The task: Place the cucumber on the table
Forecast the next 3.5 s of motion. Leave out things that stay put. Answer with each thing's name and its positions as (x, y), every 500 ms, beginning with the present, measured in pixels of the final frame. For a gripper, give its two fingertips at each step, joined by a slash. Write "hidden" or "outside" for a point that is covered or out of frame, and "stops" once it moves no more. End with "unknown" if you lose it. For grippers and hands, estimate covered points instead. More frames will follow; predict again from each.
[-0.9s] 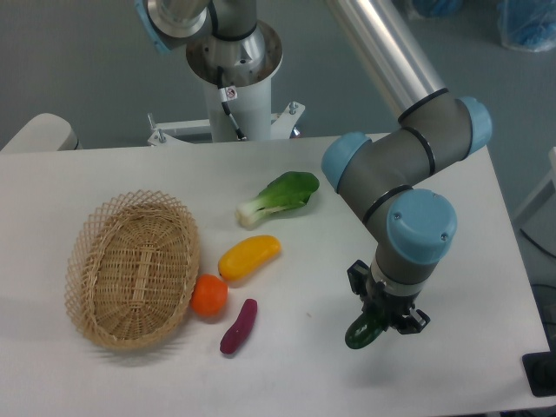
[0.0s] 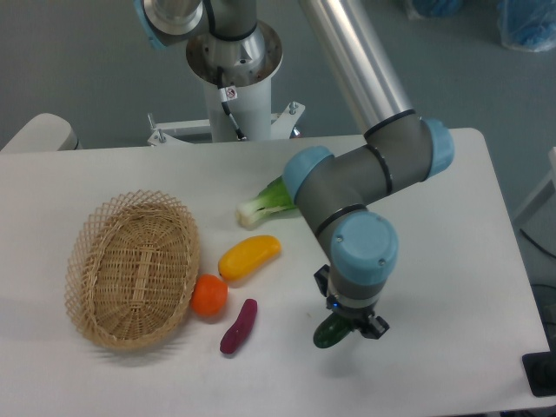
green cucumber: (347, 316) (335, 316) (326, 316) (325, 315) stops
gripper: (348, 316)/(346, 315) (324, 320)/(323, 318) (324, 320)/(323, 318) (331, 327)/(316, 312) (347, 338)/(312, 305) (373, 338)/(334, 304) (406, 320)/(368, 283) (409, 324)/(371, 287)

